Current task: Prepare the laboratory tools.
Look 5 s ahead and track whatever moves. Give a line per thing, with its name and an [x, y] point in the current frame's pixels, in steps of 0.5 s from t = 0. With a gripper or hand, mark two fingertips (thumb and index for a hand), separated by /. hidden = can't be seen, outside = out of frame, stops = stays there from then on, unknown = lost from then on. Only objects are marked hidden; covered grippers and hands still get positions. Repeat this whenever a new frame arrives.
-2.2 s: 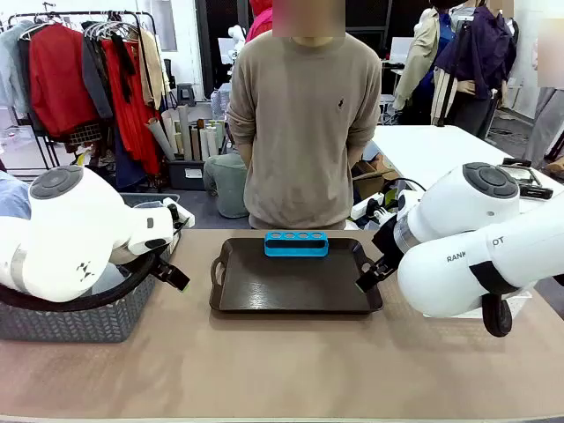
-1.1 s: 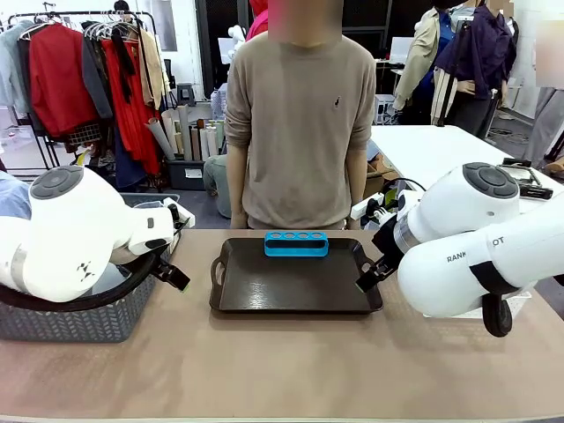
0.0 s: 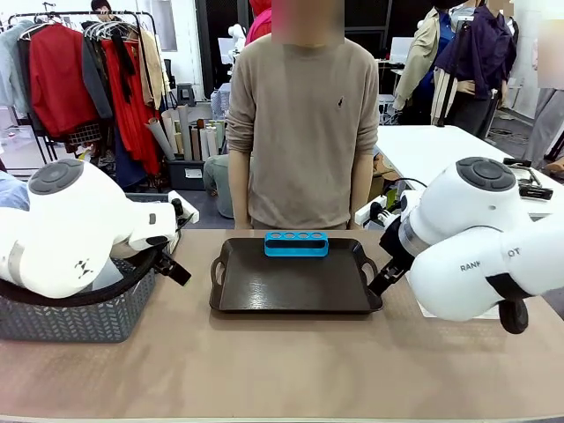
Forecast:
robot's left gripper: [186, 281]/[159, 260] [186, 258]/[163, 232] [186, 261]/[163, 236] [190, 246]/[167, 219] [190, 215]/[167, 184] [194, 218]/[171, 188] [205, 243]/[187, 213] [166, 193]/[156, 169] [150, 158]/[134, 140] [144, 137]/[127, 117] [133, 137]/[116, 117]
robot's right gripper: [399, 270]/[373, 293] [400, 280]/[368, 306] [404, 277]/[373, 302] [382, 252]/[349, 270] [389, 206]/[357, 222] [387, 211]/[355, 227] [385, 210]/[354, 223] [402, 183]/[375, 190] [439, 139]/[416, 142] [458, 130]/[436, 131] [458, 128]/[437, 130]

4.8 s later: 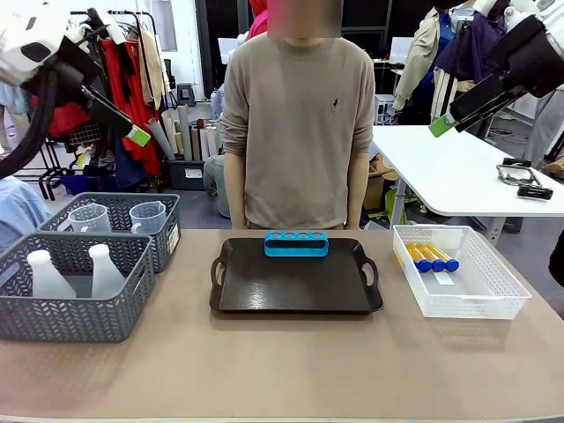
yellow test tube with blue cap: [441, 257] [441, 257] [441, 257] [441, 257] [441, 257] [441, 257] [446, 246] [395, 177] [325, 83] hidden hidden
hand on the right: [345, 242]/[350, 253] [354, 240]/[360, 250] [361, 239]/[368, 248] [365, 232]/[373, 242] [386, 203]/[395, 211] [421, 228]/[437, 239] [443, 246]/[461, 253] [393, 168]/[405, 167] [329, 71]/[328, 60] outside outside
robot's left gripper: [143, 141]/[126, 121] [112, 118]/[94, 102] [115, 92]/[91, 79] [121, 87]/[97, 75] [122, 87]/[98, 75] [122, 87]/[98, 75] [122, 87]/[98, 75] [122, 101]/[94, 84] [127, 138]/[98, 122] [130, 144]/[102, 128] [134, 168]/[103, 158]
robot's right gripper: [456, 130]/[433, 132] [473, 106]/[456, 109] [488, 88]/[476, 92] [495, 83]/[482, 87] stops

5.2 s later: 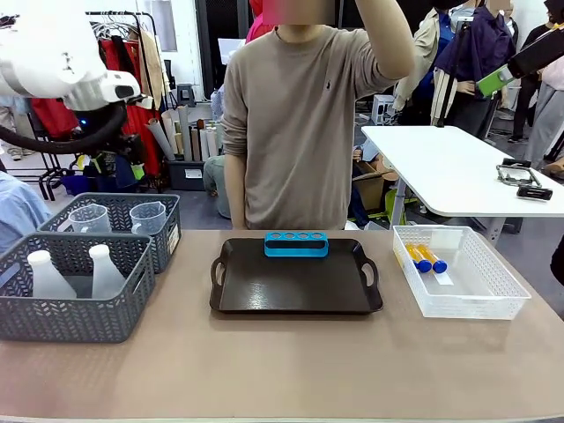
clear plastic measuring cup: [148, 220] [148, 220] [148, 221] [148, 221] [148, 222] [148, 222] [148, 223] [147, 215] [146, 204] [141, 164] [136, 116]
yellow test tube with blue cap: [431, 258] [431, 258] [431, 258] [431, 258] [431, 258] [431, 258] [431, 258] [431, 258] [431, 258] [427, 240] [423, 218]
hand on the left: [248, 245]/[242, 256] [248, 245]/[243, 256] [249, 244]/[244, 255] [250, 243]/[244, 254] [250, 242]/[245, 253] [256, 240]/[251, 251] [261, 238]/[256, 248] [260, 237]/[254, 248] [256, 237]/[251, 248] [253, 238]/[247, 249] [249, 240]/[244, 251]
hand on the right: outside outside outside outside [318, 216]/[323, 211] [330, 205]/[341, 209] [342, 194]/[359, 206] [378, 218]/[394, 229] [420, 249]/[434, 259] [424, 236]/[439, 240] [419, 211]/[435, 208]
robot's left gripper: [138, 177]/[105, 170] [142, 196]/[108, 192] [147, 211]/[114, 207] [147, 213]/[114, 210] [150, 225]/[117, 222] [152, 236]/[120, 233] [152, 236]/[130, 234] [145, 234]/[138, 234] [139, 218]/[134, 218] [122, 163]/[117, 162] [111, 118]/[108, 116]

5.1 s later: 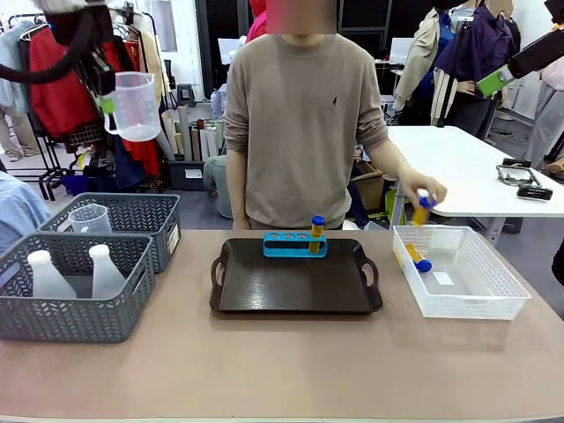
clear plastic measuring cup: [135, 107] [127, 82] [124, 69] [131, 66] [143, 61] [152, 74] [160, 88] [154, 85] [154, 88] [189, 118] [250, 167]
yellow test tube with blue cap: [422, 213] [346, 98] [300, 29] hidden hidden hidden [300, 182] [302, 207] [303, 230] [302, 234] [302, 234]
hand on the left: [248, 241]/[243, 251] [249, 241]/[244, 252] [249, 241]/[244, 252] [248, 242]/[242, 253] [247, 242]/[241, 253] [248, 242]/[243, 252] [249, 241]/[244, 251] [250, 240]/[245, 251] [252, 239]/[247, 250] [257, 239]/[251, 249] [262, 239]/[256, 249]
hand on the right: [418, 206]/[434, 202] [346, 86]/[355, 78] [302, 14]/[308, 4] outside outside outside [301, 168]/[297, 161] [303, 193]/[298, 188] [302, 211]/[302, 211] [311, 205]/[321, 212] [344, 199]/[359, 205]
robot's left gripper: [108, 109]/[104, 106] [88, 72]/[85, 69] [89, 70]/[86, 67] [97, 65]/[96, 62] [111, 61]/[110, 58] [151, 92]/[151, 89] [139, 95]/[139, 92] [111, 80]/[111, 77] [113, 81]/[113, 78] [152, 112]/[152, 110] [220, 166]/[220, 163]

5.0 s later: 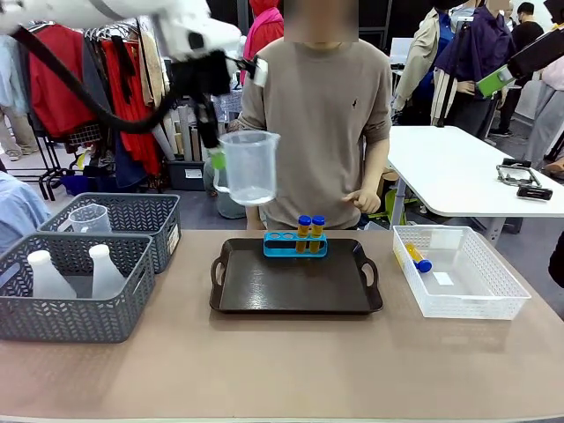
clear plastic measuring cup: [250, 167] [282, 193] [311, 216] [334, 237] [339, 255] [338, 262] stops
yellow test tube with blue cap: [418, 257] [418, 257] [418, 257] [418, 257] [420, 250] [422, 241] [397, 179] [342, 79] hidden hidden hidden
hand on the left: [262, 239]/[256, 249] [258, 238]/[253, 249] [254, 238]/[249, 248] [249, 237]/[244, 248] stops
hand on the right: [344, 199]/[359, 205] [388, 223]/[403, 226] [416, 243]/[430, 247] [417, 256]/[432, 266] [416, 251]/[431, 259] [417, 242]/[429, 249] [394, 174]/[406, 174] [346, 68]/[350, 58] outside outside outside
robot's left gripper: [220, 166]/[220, 163] [271, 206]/[271, 203] [272, 207]/[272, 204] [310, 236]/[310, 233] [317, 257]/[316, 253] [318, 261]/[318, 257] [315, 263]/[314, 259] [314, 264]/[313, 251] [312, 251]/[311, 231] [313, 251]/[311, 231] [305, 238]/[301, 219]

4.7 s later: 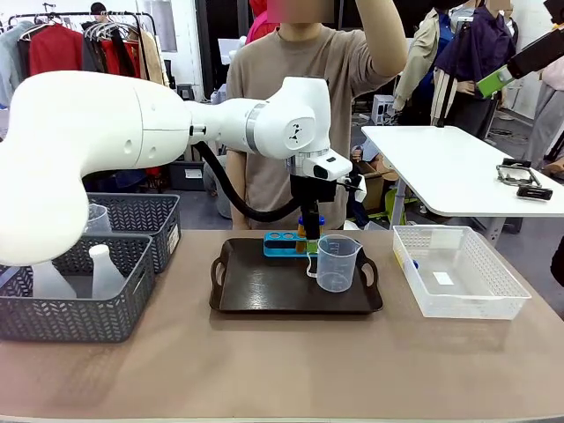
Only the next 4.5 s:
yellow test tube with blue cap: hidden hidden hidden [292, 47] [288, 161] [289, 216] [289, 234] stops
hand on the left: [248, 240]/[242, 250] [248, 240]/[243, 251] [249, 241]/[243, 251] [250, 241]/[244, 251] [251, 240]/[245, 251] [253, 239]/[248, 250] [256, 238]/[251, 249] stops
hand on the right: outside outside outside [296, 32]/[295, 24] [291, 149]/[284, 138] [292, 202]/[285, 198] [293, 218]/[285, 216] [324, 188]/[338, 197] [346, 189]/[359, 200] [391, 234]/[404, 247]
robot's left gripper: [313, 251]/[311, 231] [289, 215]/[282, 198] [226, 158]/[206, 140] [158, 141]/[123, 125] [164, 143]/[129, 127] [143, 166]/[106, 156] [108, 210]/[65, 208] [115, 244]/[70, 247] [115, 240]/[70, 243] [119, 246]/[78, 245]

